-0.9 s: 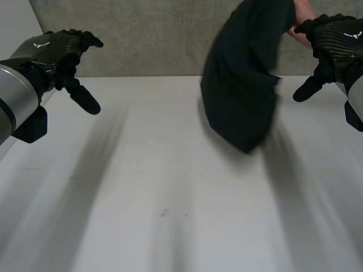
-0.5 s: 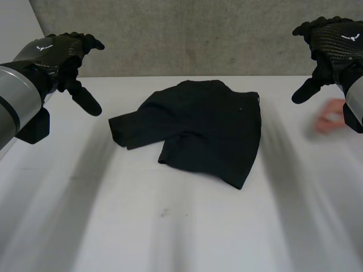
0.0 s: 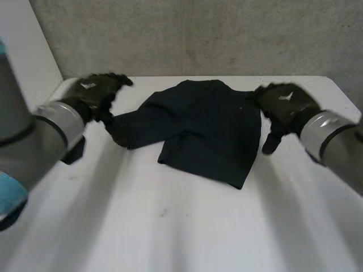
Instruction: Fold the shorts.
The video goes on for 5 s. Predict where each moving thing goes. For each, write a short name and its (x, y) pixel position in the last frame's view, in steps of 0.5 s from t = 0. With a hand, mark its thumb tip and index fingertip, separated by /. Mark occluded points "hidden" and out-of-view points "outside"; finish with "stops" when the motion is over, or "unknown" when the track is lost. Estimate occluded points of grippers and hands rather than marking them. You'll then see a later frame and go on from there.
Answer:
dark green shorts: (201, 126) (201, 126) (200, 124) (164, 135) (160, 158) (159, 161) (161, 159) (158, 139) (154, 87) (196, 166) (193, 170)
left robot hand: (124, 143)/(132, 84) (159, 163)/(162, 120) (153, 158)/(159, 105) (94, 102)/(94, 33) (106, 188)/(116, 132) (106, 220)/(118, 177) (103, 224)/(112, 196) (96, 208)/(104, 189) outside (122, 101)/(127, 91) (128, 100)/(133, 49)
right robot hand: (266, 152)/(247, 97) (247, 190)/(236, 157) (243, 171)/(233, 156) (121, 187)/(112, 171) (216, 190)/(197, 157) (237, 185)/(220, 157) (240, 180)/(225, 160) (255, 147)/(242, 131) (305, 34)/(293, 21) (275, 94)/(267, 80) (267, 109)/(258, 61)

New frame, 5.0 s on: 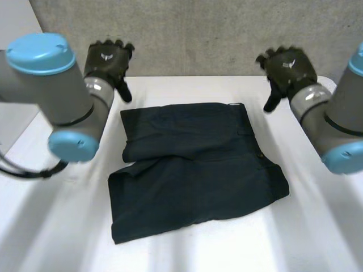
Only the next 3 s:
dark green shorts: (193, 170) (193, 170) (193, 166) (191, 163) (181, 162) (175, 160) (175, 159)
left robot hand: (128, 100)/(133, 49) (128, 265)/(144, 222) (129, 237)/(142, 203) (123, 219)/(136, 191) (129, 157)/(137, 140) (132, 123)/(138, 112) (132, 127)/(137, 116)
right robot hand: (267, 109)/(258, 61) (279, 206)/(259, 177) (278, 195)/(264, 171) (279, 184)/(267, 167) (271, 153)/(261, 141) (257, 134)/(251, 120) (244, 133)/(239, 110)

